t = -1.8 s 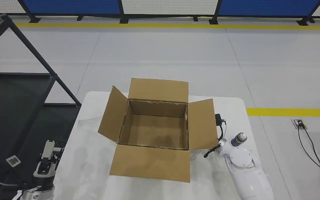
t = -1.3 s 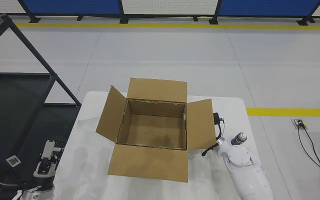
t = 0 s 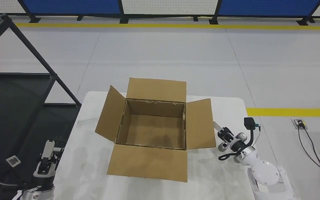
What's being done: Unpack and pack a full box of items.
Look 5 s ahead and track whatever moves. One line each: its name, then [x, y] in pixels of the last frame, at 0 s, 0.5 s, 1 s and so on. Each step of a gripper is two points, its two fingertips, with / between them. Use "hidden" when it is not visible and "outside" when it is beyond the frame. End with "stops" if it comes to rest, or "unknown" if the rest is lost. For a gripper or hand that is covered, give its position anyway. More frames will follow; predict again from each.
robot's right gripper: [212, 122]/[222, 130] [212, 122]/[222, 130] [212, 122]/[222, 130] [212, 122]/[222, 130] [216, 126]/[227, 129] [224, 148]/[245, 138] [216, 156]/[238, 140] [210, 154]/[231, 140] [212, 151]/[231, 140] [214, 148]/[229, 140] [219, 143]/[225, 140]

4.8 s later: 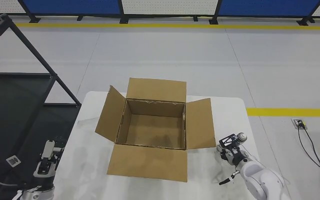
small metal cylinder: [222, 146] [230, 140] [215, 134] [181, 128] hidden hidden hidden hidden hidden hidden hidden
robot's right gripper: [217, 146]/[225, 142] [227, 138]/[234, 135] [226, 130]/[234, 126] [171, 131]/[177, 125] [154, 117]/[160, 113] [153, 114]/[159, 110] [148, 123]/[154, 118] [148, 126]/[153, 121] [147, 128]/[154, 121] [137, 131]/[157, 113] [139, 127]/[164, 109]

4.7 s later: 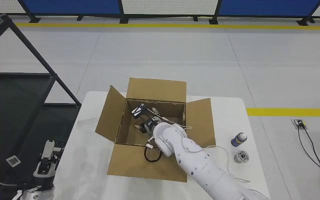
large metal cylinder with holes: [242, 157] [242, 157] [242, 157] [242, 157] [242, 157] [242, 157] [242, 157] [229, 147] [214, 135] [198, 123] hidden
robot's right gripper: [134, 128]/[156, 110] [143, 129]/[170, 111] [143, 131]/[169, 112] [179, 124]/[215, 110] [236, 148]/[278, 147] [233, 159]/[266, 155] [231, 158]/[260, 156] [237, 151]/[250, 150] [241, 136]/[255, 134] [188, 123]/[201, 114] [153, 121]/[162, 111]

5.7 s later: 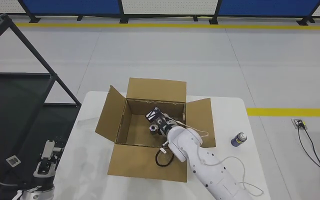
blue spray can: [239, 139] [239, 139] [239, 139] [239, 139] [239, 139] [239, 139] [239, 139] [239, 139] [239, 137] [236, 126] [208, 114]
robot's right gripper: [156, 124]/[165, 117] [158, 124]/[166, 118] [157, 125]/[168, 117] [152, 127]/[173, 111] [155, 126]/[183, 105] [227, 119]/[267, 117] [231, 136]/[262, 135] [228, 138]/[256, 138] [233, 137]/[246, 137] [238, 122]/[247, 122] [195, 114]/[205, 109]

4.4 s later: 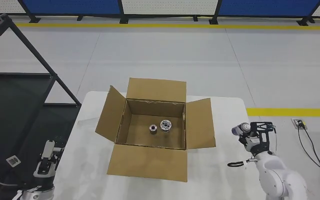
blue spray can: [241, 129] [215, 112] [180, 123] hidden hidden hidden [162, 135] stops
robot's left gripper: [58, 137]/[49, 142] [58, 137]/[49, 142] [58, 137]/[49, 142] [58, 137]/[49, 142] [58, 137]/[49, 142] [58, 137]/[49, 142] [58, 137]/[49, 142] [58, 137]/[49, 142] [72, 126]/[71, 131] [90, 124]/[96, 130] [102, 127]/[110, 134]
robot's right gripper: [237, 127]/[246, 127] [209, 112]/[220, 108] [160, 124]/[168, 117] [158, 132]/[164, 126] [155, 135]/[161, 129] [151, 143]/[166, 126] [145, 136]/[169, 114] [146, 130]/[173, 108] [163, 120]/[188, 108] [221, 109]/[223, 108] [215, 111]/[223, 116]

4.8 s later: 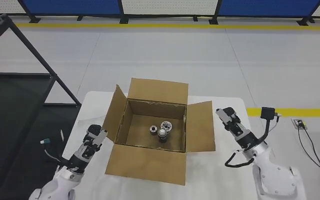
robot's left gripper: [98, 126]/[105, 132] [110, 129]/[118, 137] [122, 128]/[132, 136] [131, 129]/[142, 134] [133, 129]/[144, 134] [134, 130]/[146, 134] [137, 131]/[149, 133] [137, 132]/[150, 133] [138, 133]/[151, 134] [130, 128]/[140, 133] [97, 135]/[91, 143]
robot's right gripper: [217, 110]/[224, 110] [212, 114]/[217, 122] [200, 116]/[199, 120] [176, 108]/[178, 116] [166, 109]/[172, 118] [166, 107]/[171, 117] [162, 111]/[171, 120] [160, 111]/[170, 121] [161, 111]/[170, 120] [169, 104]/[172, 114] [183, 93]/[181, 105]

